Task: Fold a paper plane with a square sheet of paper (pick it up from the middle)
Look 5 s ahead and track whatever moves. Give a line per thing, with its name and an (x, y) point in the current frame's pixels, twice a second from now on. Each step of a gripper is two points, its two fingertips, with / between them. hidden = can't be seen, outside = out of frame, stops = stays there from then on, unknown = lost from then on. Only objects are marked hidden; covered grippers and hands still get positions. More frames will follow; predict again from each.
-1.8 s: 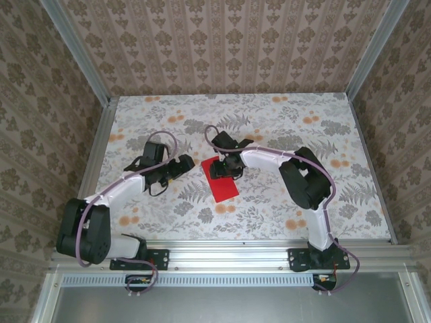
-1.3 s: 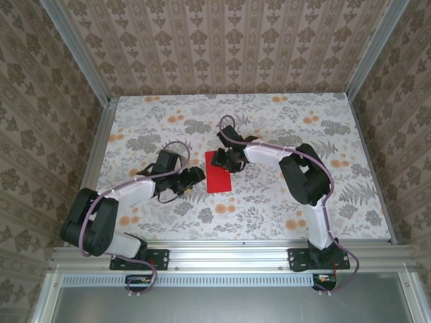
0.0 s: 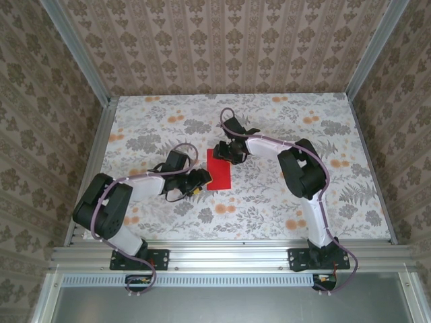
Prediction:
robot's left gripper: (201, 188)/(210, 181) (204, 186)/(213, 179) (207, 180)/(212, 176) (206, 180)/(207, 179) (202, 183)/(203, 183) (208, 179)/(209, 178) (208, 179)/(209, 179) (211, 177)/(217, 174) (216, 175)/(222, 171) (218, 174)/(224, 168) (218, 172)/(224, 167)
robot's right gripper: (216, 157)/(226, 160) (216, 156)/(224, 159) (216, 156)/(224, 159) (218, 158)/(226, 161) (217, 170)/(222, 170) (223, 167)/(229, 168) (223, 170)/(228, 171) stops

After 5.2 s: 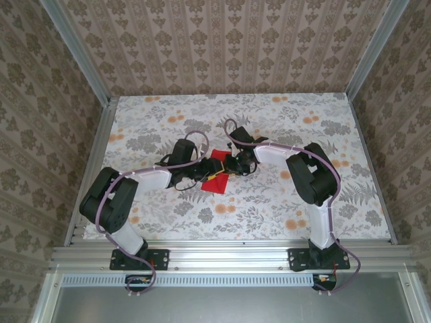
robot's left gripper: (218, 173)/(223, 169) (217, 173)/(219, 171) (217, 173)/(217, 172) (217, 173)/(217, 173) (214, 176)/(218, 173) (208, 181)/(213, 178) (207, 184)/(210, 182) (207, 185)/(209, 184) (207, 185)/(209, 184) (207, 185)/(209, 184) (214, 172)/(217, 170)

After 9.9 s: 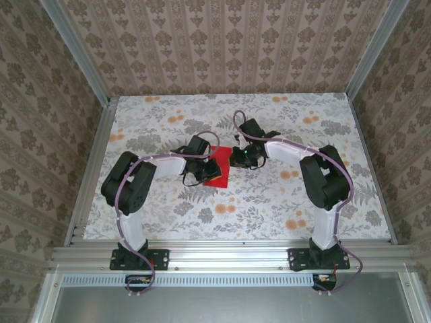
robot's right gripper: (231, 165)/(232, 166) (224, 180)/(224, 180) (224, 183)/(224, 183) (226, 187)/(226, 187) (225, 185)/(228, 186) (223, 183)/(227, 184) (225, 185)/(226, 185) (226, 185)/(226, 185) (226, 185)/(227, 185) (224, 179)/(227, 180) (217, 181)/(219, 181)

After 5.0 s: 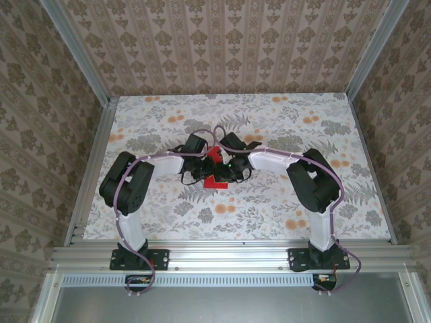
robot's left gripper: (214, 174)/(215, 173) (214, 174)/(216, 173) (215, 174)/(216, 174) (215, 174)/(216, 174) (216, 175)/(217, 174) (215, 174)/(216, 173) (215, 173)/(216, 173) (206, 168)/(208, 168) (211, 163)/(214, 162) (222, 177)/(223, 176) (213, 173)/(215, 172)
robot's right gripper: (217, 181)/(219, 181) (226, 186)/(228, 186) (224, 180)/(226, 181) (224, 186)/(226, 186) (229, 189)/(231, 189) (227, 180)/(229, 181) (229, 185)/(230, 185) stops

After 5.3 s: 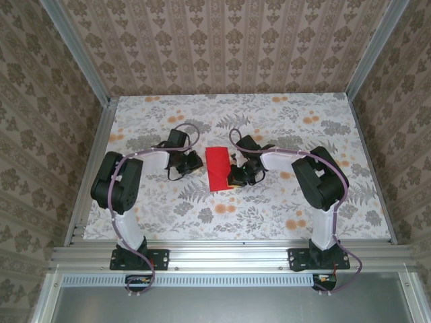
red folded paper: (219, 168) (219, 169) (220, 170) (220, 170) (220, 170) (220, 170) (220, 169) (221, 168) (221, 168) (203, 165) (174, 159)
robot's left gripper: (199, 167)/(201, 166) (184, 167)/(196, 161) (192, 176)/(205, 167) (211, 177)/(221, 170) (213, 176)/(222, 170) (213, 176)/(221, 170) (213, 176)/(221, 170) (215, 174)/(223, 169) (219, 172)/(222, 169) (211, 165)/(212, 165) (176, 149)/(176, 149)
robot's right gripper: (229, 186)/(230, 186) (220, 168)/(230, 166) (228, 170)/(235, 169) (233, 171)/(238, 170) (234, 170)/(240, 170) (226, 167)/(232, 167) (229, 170)/(230, 170) (232, 170)/(233, 170) (231, 170)/(232, 170) (237, 154)/(249, 157) (244, 153)/(265, 157)

